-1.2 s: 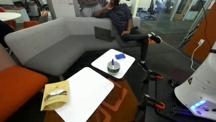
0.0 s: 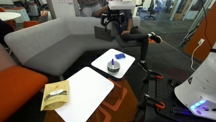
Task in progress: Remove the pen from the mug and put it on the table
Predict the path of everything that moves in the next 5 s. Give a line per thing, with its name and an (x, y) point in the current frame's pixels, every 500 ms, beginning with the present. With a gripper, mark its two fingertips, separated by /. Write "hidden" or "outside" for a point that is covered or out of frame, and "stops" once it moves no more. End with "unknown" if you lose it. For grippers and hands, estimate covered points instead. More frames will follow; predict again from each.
white pen with blue cap: (113, 64) (113, 64) (113, 64) (113, 64) (113, 64) (113, 64) (113, 64) (113, 64) (113, 64) (114, 63) (115, 58)
gripper: (118, 30)/(106, 31) (121, 48)/(110, 50) (120, 51)/(109, 53) (118, 54)/(108, 56) (118, 57)/(108, 59) (119, 59)/(111, 60) (118, 63)/(111, 64) (114, 64)/(110, 65) (113, 65)/(111, 65) (114, 61)/(113, 62) (116, 56)/(114, 56)

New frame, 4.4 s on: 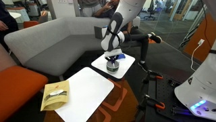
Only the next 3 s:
white pen with blue cap: (113, 64) (115, 59) (116, 53) (115, 50) (107, 51) (102, 54) (101, 58)
gripper: (114, 63)/(112, 63) (115, 57)/(114, 58) (118, 49)/(116, 50) (119, 47)/(117, 46) (112, 49)/(110, 49) (104, 54)/(103, 53) (103, 59)/(102, 58)

